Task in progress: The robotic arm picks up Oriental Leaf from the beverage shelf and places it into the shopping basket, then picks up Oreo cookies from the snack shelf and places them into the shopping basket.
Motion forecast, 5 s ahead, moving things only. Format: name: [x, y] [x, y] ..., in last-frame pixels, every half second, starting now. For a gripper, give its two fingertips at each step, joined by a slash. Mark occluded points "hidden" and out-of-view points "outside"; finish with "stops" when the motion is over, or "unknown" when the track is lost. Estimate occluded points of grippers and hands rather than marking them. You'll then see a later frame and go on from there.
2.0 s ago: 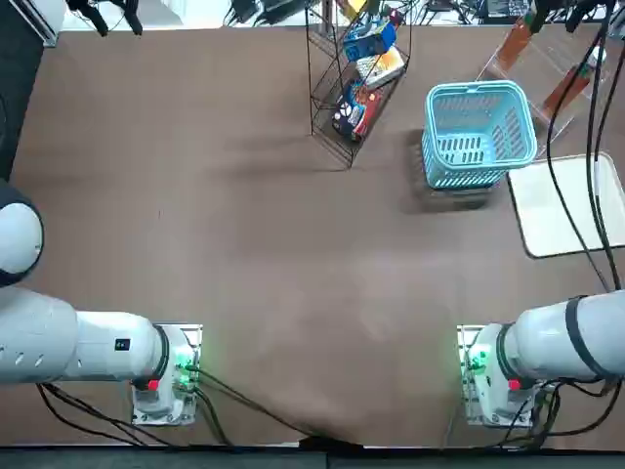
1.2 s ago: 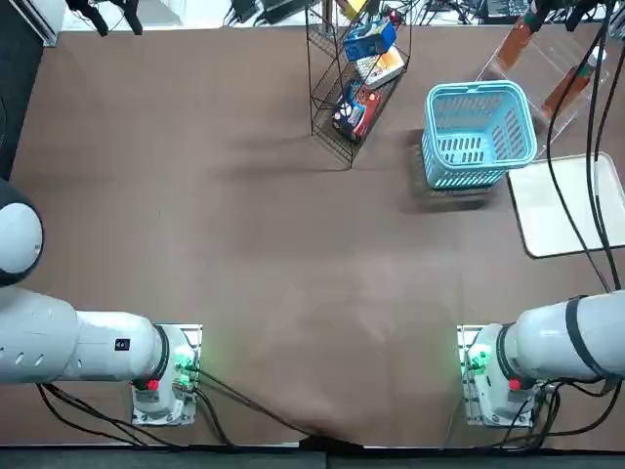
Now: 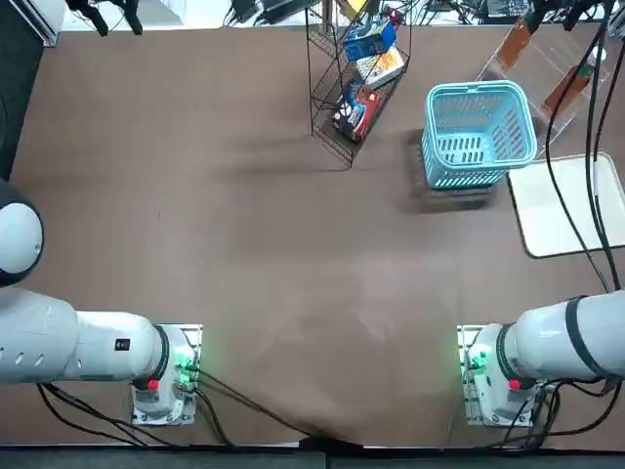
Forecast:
right gripper: [532, 31]/[568, 30] [549, 34]/[584, 30] [571, 36]/[602, 30] [603, 39]/[623, 31] outside [607, 36]/[623, 41] [596, 48]/[611, 51] [584, 62]/[599, 64] [578, 71]/[592, 72] [575, 76]/[588, 76] [572, 77]/[585, 77]

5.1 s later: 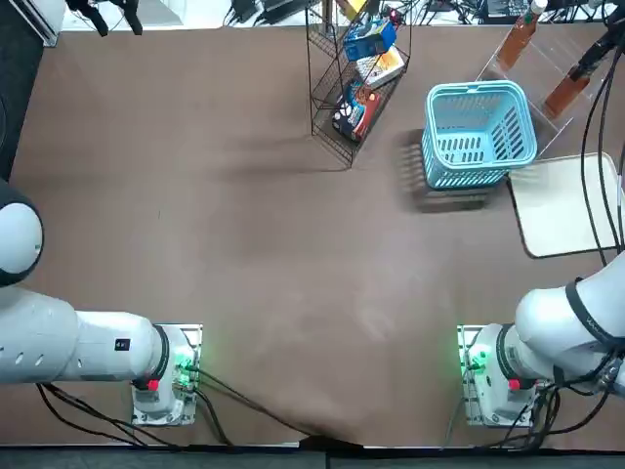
amber tea bottle with white cap: [571, 86] [571, 86] [575, 81] [587, 66] [595, 52] [569, 56] [537, 72] [519, 89] [505, 107] [491, 126] [484, 135]
right gripper: [572, 77]/[585, 77] [574, 77]/[583, 77] [579, 72]/[588, 72] [593, 55]/[602, 56] [602, 35]/[613, 38] [574, 34]/[590, 37] [539, 53]/[559, 53] [519, 74]/[539, 74] [503, 96]/[522, 97] [489, 116]/[507, 117] [481, 125]/[500, 126]

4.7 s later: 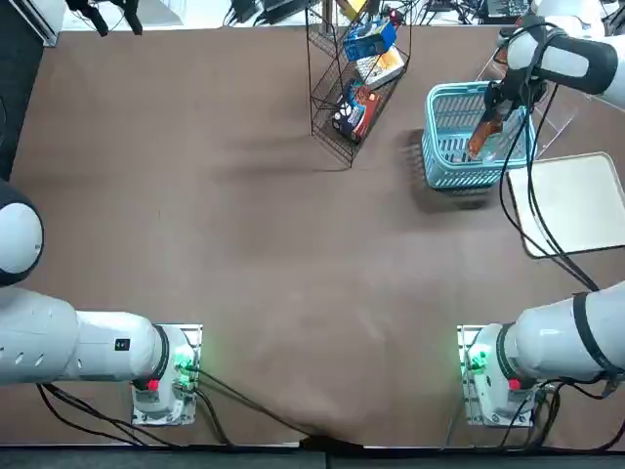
right gripper: [485, 120]/[503, 121] [478, 128]/[498, 129] [481, 114]/[507, 113] [485, 93]/[513, 92] [489, 73]/[519, 70] [493, 52]/[525, 48] [460, 45]/[485, 35] [445, 41]/[465, 29] [434, 39]/[447, 22] [429, 42]/[439, 20] [422, 49]/[435, 28]

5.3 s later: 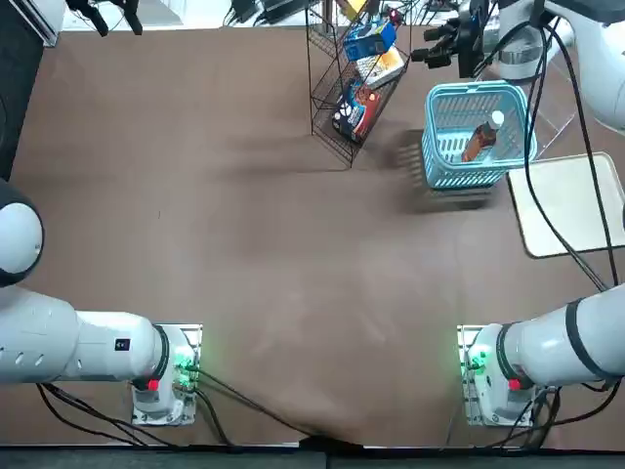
right gripper: [411, 56]/[425, 35] [409, 59]/[423, 38] [401, 50]/[415, 28] [394, 44]/[406, 22] [385, 42]/[396, 20] [381, 42]/[393, 20] [377, 42]/[391, 20] [375, 43]/[389, 20] [373, 44]/[387, 20] stops

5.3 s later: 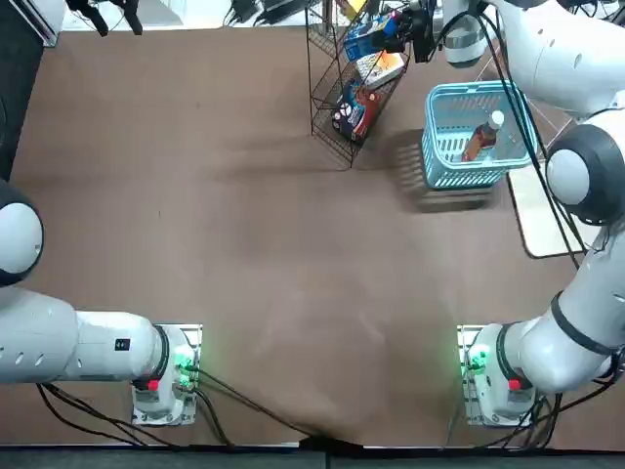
blue Oreo cookie box: [371, 36] [371, 34] [370, 32] [371, 18] [372, 13] [386, 20] [404, 26] [432, 32] [463, 36] [497, 37] [524, 39]
right gripper: [372, 41]/[382, 24] [372, 38]/[382, 22] [372, 35]/[382, 20] [373, 20]/[383, 4] [374, 14]/[384, 0] [389, 21]/[398, 6] [409, 28]/[418, 11] [440, 34]/[447, 16] [476, 35]/[479, 18] [516, 32]/[513, 17] [546, 29]/[542, 18]

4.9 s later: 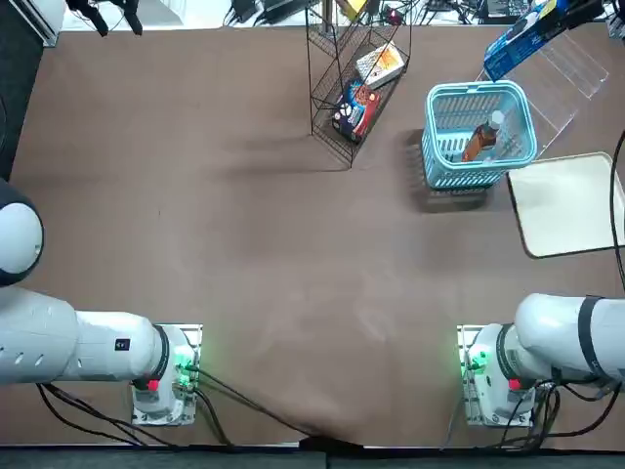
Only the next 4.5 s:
blue Oreo cookie box: [525, 38] [520, 46] [508, 58] [487, 87] [477, 102] [468, 117] [461, 127] [459, 132] [460, 135] [460, 137]
right gripper: [549, 29]/[542, 16] [531, 29]/[541, 28] [507, 40]/[526, 38] [481, 70]/[500, 66] [471, 87]/[490, 84] [462, 104]/[481, 101] [455, 116]/[475, 114] [453, 122]/[473, 120] [451, 126]/[475, 125] [448, 129]/[478, 128]

